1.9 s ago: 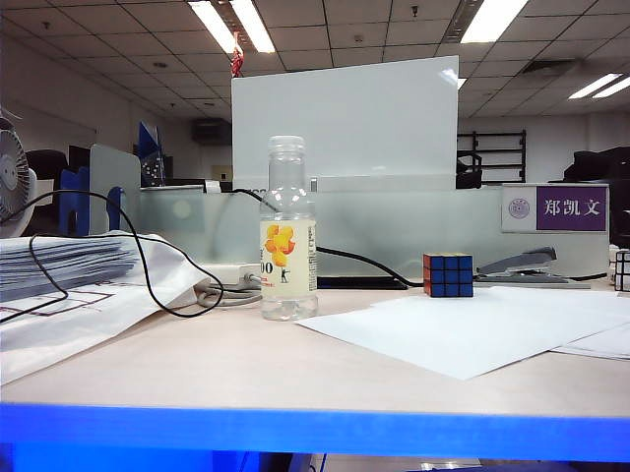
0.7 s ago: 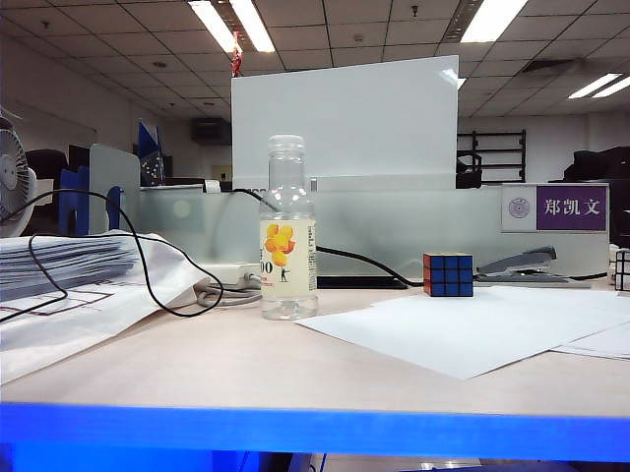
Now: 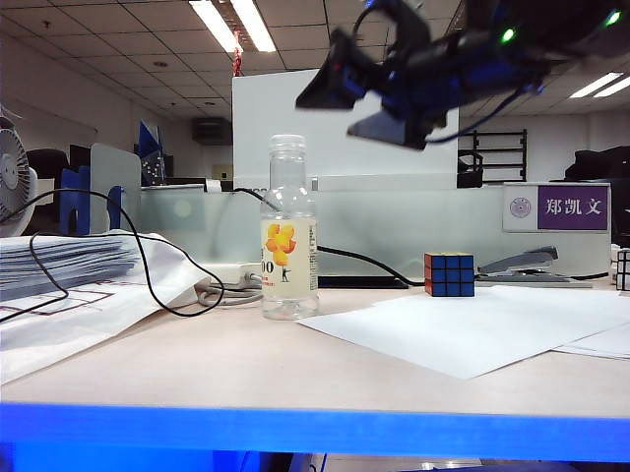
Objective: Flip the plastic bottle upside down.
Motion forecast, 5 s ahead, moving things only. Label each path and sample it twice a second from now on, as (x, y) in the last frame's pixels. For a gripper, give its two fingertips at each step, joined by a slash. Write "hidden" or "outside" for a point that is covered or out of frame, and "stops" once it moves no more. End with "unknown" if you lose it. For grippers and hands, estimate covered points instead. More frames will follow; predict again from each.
clear plastic bottle with yellow label: (288, 230) (288, 230) (288, 230) (283, 231) (249, 188) hidden hidden hidden hidden hidden hidden
robot's right gripper: (298, 100)/(349, 129) (271, 159)/(325, 171) (259, 166)/(313, 175) (262, 172)/(289, 177) (270, 138)/(288, 152) outside/(243, 27) outside outside stops

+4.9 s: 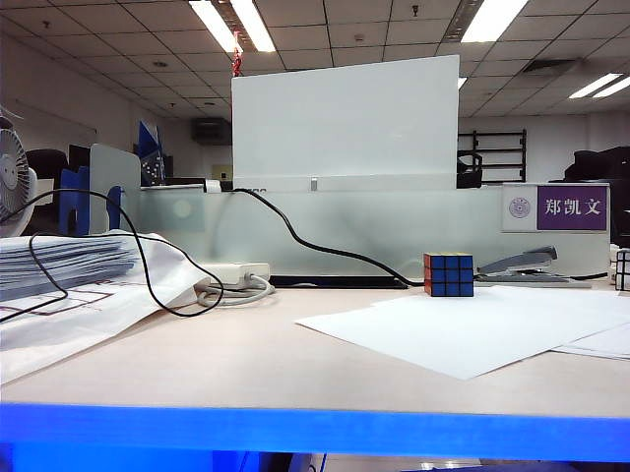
clear plastic bottle with yellow label: hidden hidden hidden hidden (51, 31) (148, 83) (165, 67) (191, 123) (228, 155) (256, 184) (274, 208)
robot's left gripper: outside outside outside outside outside (180, 104)/(196, 87) (191, 56)/(208, 38) (215, 121)/(232, 110) (254, 155)/(269, 146) (283, 172)/(296, 166) (300, 207)/(311, 207)
robot's right gripper: outside outside outside outside outside outside (400, 59)/(400, 59) (397, 127)/(397, 127) (406, 196)/(407, 196) (418, 225)/(418, 225) (405, 248)/(405, 248)

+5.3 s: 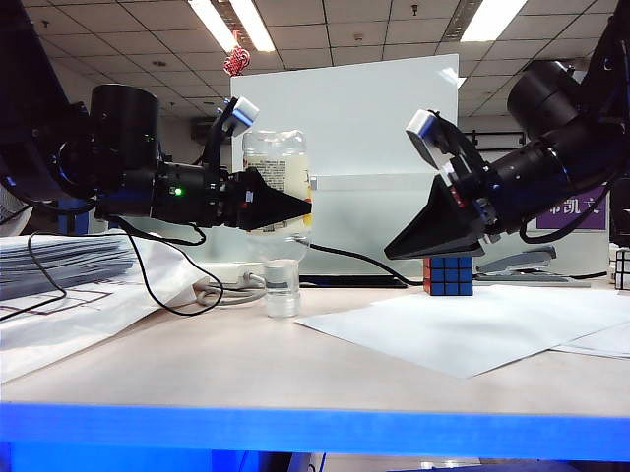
robot's left gripper: (301, 209)/(312, 210) (298, 208)/(314, 209) (293, 204)/(320, 200) (288, 149)/(317, 143) (273, 68)/(303, 54) outside outside outside outside outside outside
robot's right gripper: (385, 254)/(385, 254) (384, 254)/(384, 255) (382, 254)/(383, 254) (381, 253)/(381, 254) (360, 238)/(360, 238) (371, 94)/(371, 94) outside outside outside outside outside

